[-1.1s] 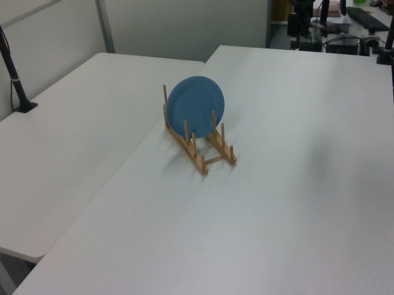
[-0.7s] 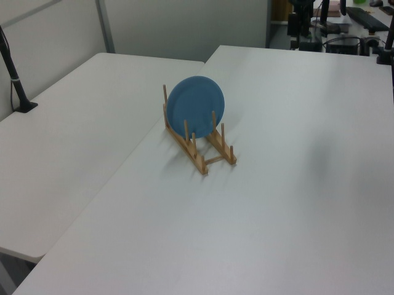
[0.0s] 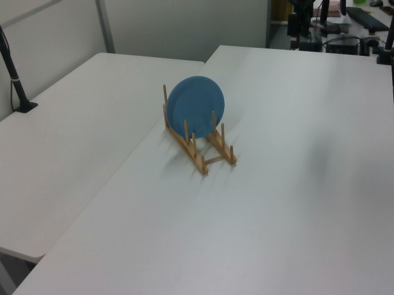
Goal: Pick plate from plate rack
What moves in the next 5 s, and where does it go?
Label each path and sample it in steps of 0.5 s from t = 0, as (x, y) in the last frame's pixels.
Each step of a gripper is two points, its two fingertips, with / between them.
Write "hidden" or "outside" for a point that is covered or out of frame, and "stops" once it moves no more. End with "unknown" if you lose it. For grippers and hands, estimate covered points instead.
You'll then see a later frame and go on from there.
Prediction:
blue plate: (195, 108) (195, 108) (195, 108) (195, 108) (195, 108) (191, 104) (190, 88) (190, 78) (196, 82) (234, 105) (294, 123)
gripper: (304, 36)/(294, 48) (285, 38)/(274, 49) (243, 53)/(230, 68) (222, 71)/(212, 85) (216, 81)/(211, 88) (213, 83)/(212, 85) (212, 71)/(211, 72) (214, 57)/(213, 58) (216, 62)/(215, 63) (245, 86)/(245, 87) (284, 104)/(284, 104)

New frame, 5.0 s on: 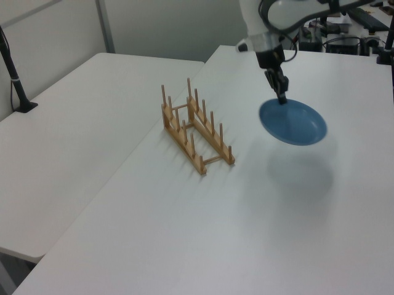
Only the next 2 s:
blue plate: (293, 122) (310, 142) (314, 145) stops
gripper: (283, 103)/(284, 104) (295, 125)/(296, 125) (297, 125)/(300, 126) (283, 102)/(293, 112) (286, 61)/(286, 76)

